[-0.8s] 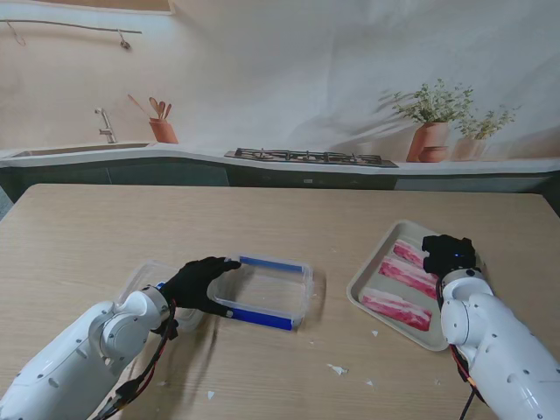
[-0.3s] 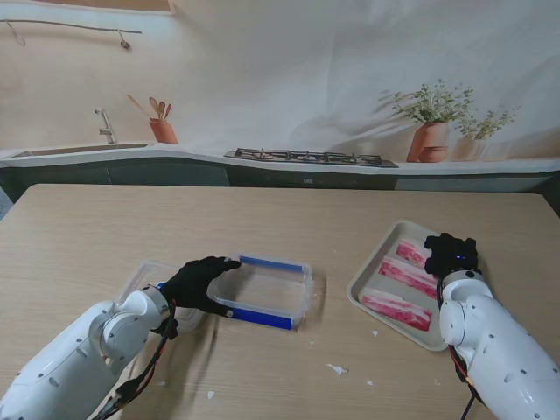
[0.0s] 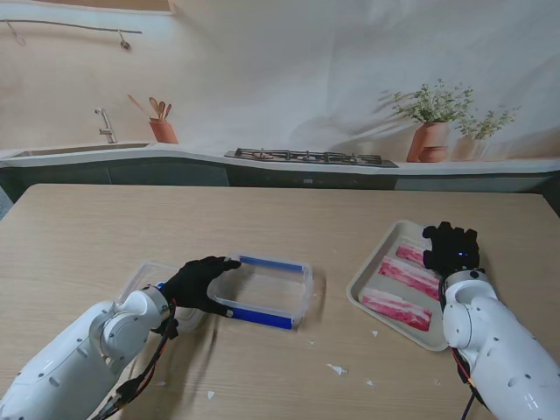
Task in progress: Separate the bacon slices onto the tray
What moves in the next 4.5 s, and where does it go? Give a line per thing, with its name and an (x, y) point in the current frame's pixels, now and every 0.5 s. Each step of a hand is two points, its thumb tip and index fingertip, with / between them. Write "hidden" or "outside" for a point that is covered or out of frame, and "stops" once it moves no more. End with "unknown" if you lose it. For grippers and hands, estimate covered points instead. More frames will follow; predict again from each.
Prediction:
left black-gloved robot hand: (230, 313)/(239, 264) (229, 312)/(238, 262) (229, 310)/(238, 262) (226, 312)/(238, 267) (223, 314)/(240, 273) (225, 311)/(240, 270) (227, 293)/(237, 244) (231, 268)/(230, 216) (235, 271)/(230, 219) (236, 277)/(232, 228)
right black-gloved robot hand: (426, 255)/(424, 233) (424, 239)/(423, 217) (420, 237)/(419, 215) (419, 239)/(417, 218) (418, 240)/(415, 220) (417, 241)/(415, 221) (407, 234)/(403, 211) (353, 229)/(350, 198) (297, 255)/(292, 220) (291, 264)/(287, 232)

